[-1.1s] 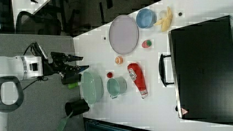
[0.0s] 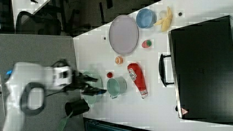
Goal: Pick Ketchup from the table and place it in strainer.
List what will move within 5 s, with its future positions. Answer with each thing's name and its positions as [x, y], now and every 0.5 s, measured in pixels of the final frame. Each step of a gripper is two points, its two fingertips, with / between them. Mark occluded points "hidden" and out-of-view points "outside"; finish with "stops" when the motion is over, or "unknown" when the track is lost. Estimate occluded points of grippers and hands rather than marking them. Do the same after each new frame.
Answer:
red ketchup bottle: [138, 79] [138, 79] [138, 79] [138, 79] [136, 78] [131, 77] [115, 78] [99, 81] [84, 85] [85, 87] [92, 87]
black robot gripper: [98, 80]/[107, 91] [112, 76]/[118, 82] [125, 73]/[129, 74] [134, 75]/[139, 77] [139, 76]/[144, 78] [134, 76]/[139, 77] [118, 77]/[122, 78] [102, 81]/[106, 82] [87, 86]/[91, 86] [85, 88]/[89, 88] [83, 88]/[87, 89]

